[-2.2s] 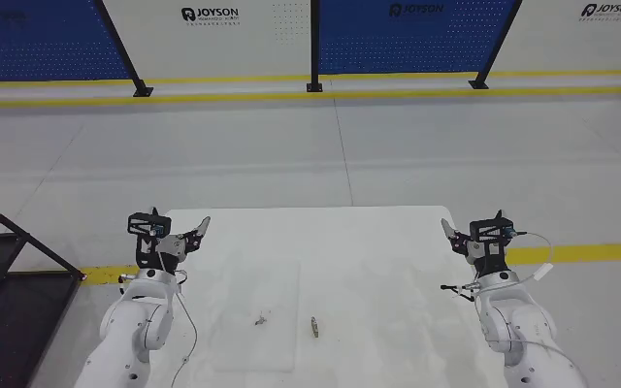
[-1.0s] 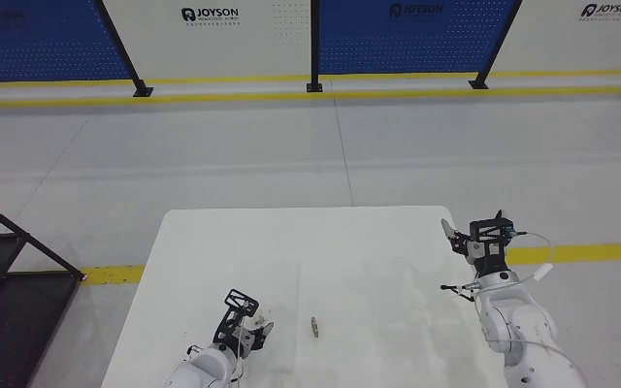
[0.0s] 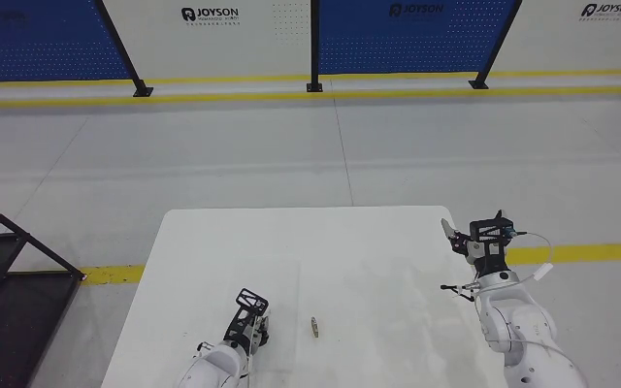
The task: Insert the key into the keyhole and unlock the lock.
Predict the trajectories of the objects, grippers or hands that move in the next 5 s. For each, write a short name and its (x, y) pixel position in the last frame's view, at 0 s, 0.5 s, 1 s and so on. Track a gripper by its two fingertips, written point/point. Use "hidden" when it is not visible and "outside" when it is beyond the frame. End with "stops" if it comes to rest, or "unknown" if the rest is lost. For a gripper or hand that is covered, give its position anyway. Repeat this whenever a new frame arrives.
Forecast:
small silver key: (261, 319) (262, 315) (260, 313) (253, 313) (244, 312) (235, 312) (231, 307) stops
robot's left gripper: (257, 313)/(271, 320) (262, 315)/(262, 315) (263, 307)/(263, 307) (244, 310)/(244, 310) (229, 308)/(230, 309) stops
robot's right gripper: (440, 222)/(502, 214) (440, 222)/(502, 214) (440, 222)/(502, 214) (426, 230)/(488, 217) (361, 313)/(401, 271) (358, 319)/(396, 276) (315, 366)/(337, 311) (300, 358)/(328, 306) (295, 350)/(318, 310) (302, 334)/(313, 317) (308, 323)/(309, 321)

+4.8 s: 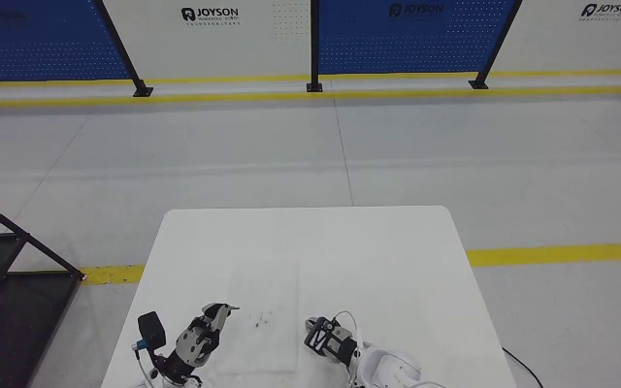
small silver key: (231, 307) (231, 307) (231, 307) (231, 307) (233, 305) (227, 300) (251, 302) (265, 301) (262, 290) (275, 286) (289, 286)
brass padlock: (312, 326) (317, 320) (323, 318) (325, 317) (322, 314) (317, 311) (329, 304) (325, 289) (323, 286) (322, 281) (322, 278)
robot's left gripper: (227, 304)/(228, 305) (227, 304)/(228, 305) (227, 304)/(228, 305) (227, 304)/(228, 305) (228, 302)/(229, 302) (219, 297)/(219, 298) (242, 298)/(242, 298) (255, 297)/(255, 297) (252, 287)/(252, 288) (265, 283)/(264, 283) (278, 283)/(278, 283)
robot's right gripper: (307, 325)/(308, 324) (311, 319)/(312, 317) (320, 317)/(321, 315) (320, 316)/(321, 314) (318, 313)/(319, 312) (314, 310)/(314, 308) (328, 301)/(328, 299) (324, 287)/(324, 285) (316, 283)/(316, 281) (321, 273)/(321, 272) (320, 274)/(320, 272)

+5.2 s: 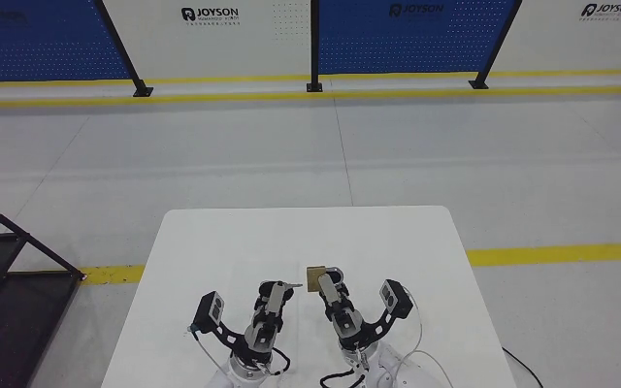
small silver key: (292, 285) (296, 284) (295, 282) (294, 281) (296, 281) (297, 280) (301, 280) (304, 280) (306, 281) (305, 282) (299, 283)
robot's left gripper: (280, 282)/(280, 282) (285, 281)/(285, 281) (282, 278)/(282, 279) (285, 278)/(285, 279) (287, 277)/(287, 278) (287, 275)/(287, 276) (289, 275)/(289, 276) (289, 267)/(292, 288) (268, 267)/(264, 318) (264, 271)/(258, 321) (270, 277)/(265, 317)

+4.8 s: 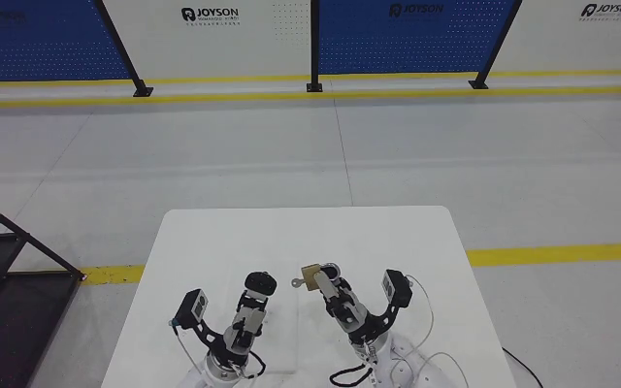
small silver key: (302, 281) (295, 286) (288, 291) (284, 295) (284, 296) (286, 295) (287, 296) (286, 299) stops
brass padlock: (318, 275) (311, 279) (303, 283) (297, 286) (295, 287) (297, 287) (298, 287) (297, 288) stops
robot's left gripper: (265, 273)/(259, 316) (275, 283)/(273, 308) (280, 287)/(278, 304) (280, 295)/(280, 297) (280, 296)/(280, 296) (282, 295)/(283, 295) (282, 294)/(283, 294) (282, 302)/(282, 302) (281, 306)/(282, 307) (283, 303)/(284, 305) (278, 292)/(290, 315)
robot's right gripper: (315, 271)/(315, 270) (306, 273)/(306, 272) (297, 279)/(298, 278) (294, 282)/(294, 281) stops

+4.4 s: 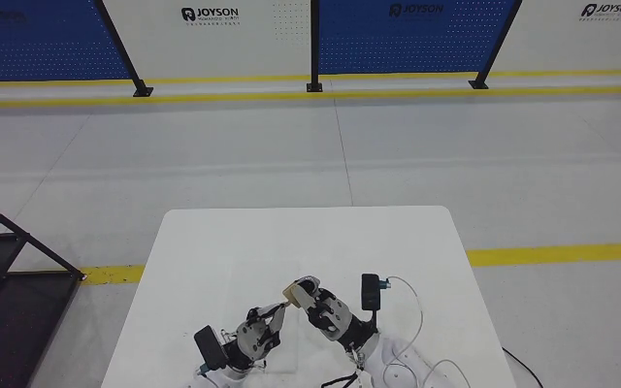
small silver key: (287, 304) (288, 304) (290, 304) (290, 304) (288, 303) (289, 299) (298, 290) (298, 295) (287, 305) (293, 296) (299, 287)
brass padlock: (299, 291) (299, 291) (299, 292) (299, 292) (300, 291) (302, 288) (311, 281) (307, 286) (294, 295) (297, 285) (300, 275)
robot's left gripper: (283, 305)/(284, 305) (275, 291)/(288, 316) (286, 298)/(291, 311) (290, 303)/(290, 303) (286, 301)/(287, 301) (283, 298)/(288, 304) (230, 283)/(266, 340) (204, 282)/(241, 336) stops
robot's right gripper: (293, 285)/(293, 284) (295, 285)/(295, 284) (293, 286)/(294, 285) (292, 286)/(292, 285) (292, 287)/(292, 286) (293, 286)/(293, 285) (308, 271)/(308, 270) (299, 282)/(300, 281) (286, 292)/(287, 291) (282, 297)/(293, 289) (278, 304)/(303, 284)

